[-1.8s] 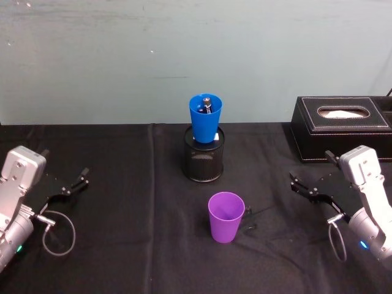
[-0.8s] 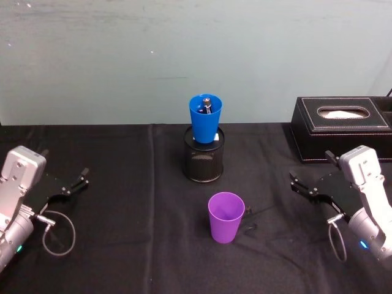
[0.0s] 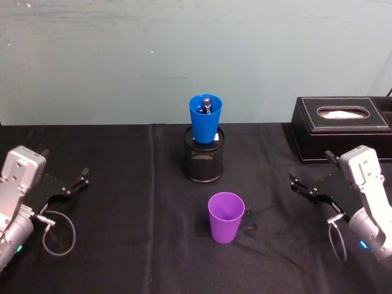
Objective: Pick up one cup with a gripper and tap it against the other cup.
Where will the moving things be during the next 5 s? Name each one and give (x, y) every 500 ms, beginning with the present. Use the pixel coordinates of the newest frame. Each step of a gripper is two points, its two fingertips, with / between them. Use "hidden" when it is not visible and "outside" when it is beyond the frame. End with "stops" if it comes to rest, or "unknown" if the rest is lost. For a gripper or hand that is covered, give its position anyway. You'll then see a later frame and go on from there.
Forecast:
purple plastic cup: (225, 216) (225, 216) (225, 216) (225, 216) (225, 216) (225, 216) (225, 215) (225, 216) (225, 216) (224, 216) (225, 184)
robot's right gripper: (293, 174)/(326, 155) (293, 174)/(326, 155) (293, 174)/(326, 155) (285, 160)/(319, 139) (260, 194)/(291, 170) (245, 222)/(273, 195) (226, 225)/(251, 197) (213, 227)/(238, 199) (212, 226)/(237, 198) (215, 222)/(233, 201) (216, 191)/(234, 171)

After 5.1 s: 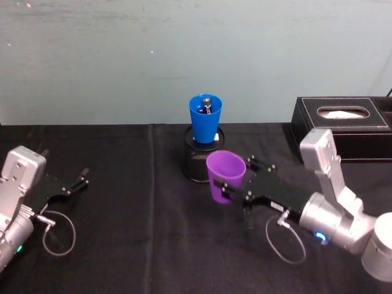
purple plastic cup: (225, 176) (225, 143) (215, 137) (208, 137) stops
robot's right gripper: (216, 180)/(234, 160) (216, 145)/(234, 128) (206, 138)/(223, 121) (198, 139)/(215, 121) stops

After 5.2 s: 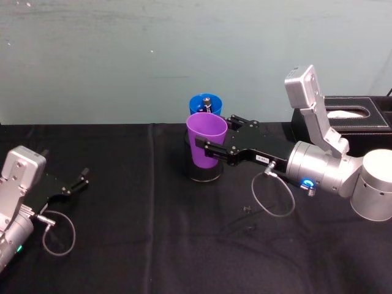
purple plastic cup: (206, 139) (206, 139) (206, 139) (206, 139) (206, 139) (198, 142) (189, 151) (198, 151) (206, 136) (207, 126) (206, 120)
robot's right gripper: (197, 141)/(214, 122) (197, 141)/(214, 122) (197, 141)/(214, 122) (197, 141)/(214, 122) (197, 141)/(214, 122) (194, 141)/(211, 122) (176, 155)/(193, 136) (188, 154)/(207, 137) (196, 136)/(217, 121) (196, 125)/(217, 111) (195, 120)/(216, 106)

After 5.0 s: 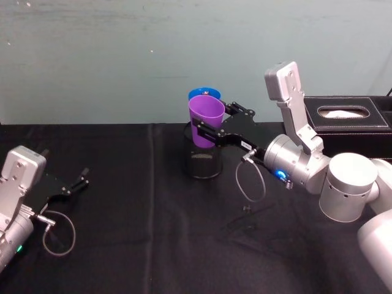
purple plastic cup: (206, 120) (205, 120) (205, 120) (205, 120) (205, 120) (205, 120) (205, 120) (205, 120) (205, 120) (199, 124) (190, 154)
robot's right gripper: (195, 120)/(216, 106) (194, 120)/(215, 106) (194, 120)/(215, 106) (194, 120)/(215, 106) (194, 120)/(215, 106) (194, 120)/(215, 106) (194, 120)/(215, 106) (194, 120)/(215, 106) (194, 120)/(215, 106) (188, 124)/(209, 109) (180, 154)/(201, 136)

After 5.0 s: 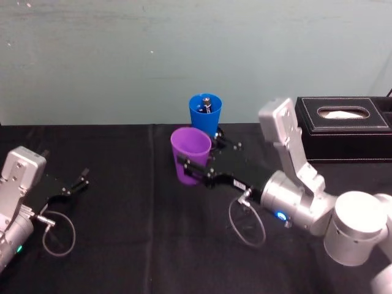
purple plastic cup: (190, 154) (202, 188) (214, 203) (216, 207) (215, 211) stops
robot's right gripper: (180, 154)/(201, 136) (194, 195)/(216, 175) (201, 208)/(224, 190) (206, 211)/(229, 195) (203, 215)/(226, 199) (202, 216)/(227, 199) (199, 219)/(230, 197) (199, 192)/(233, 167) (244, 179)/(284, 166) (264, 184)/(304, 176) (263, 184)/(303, 175)

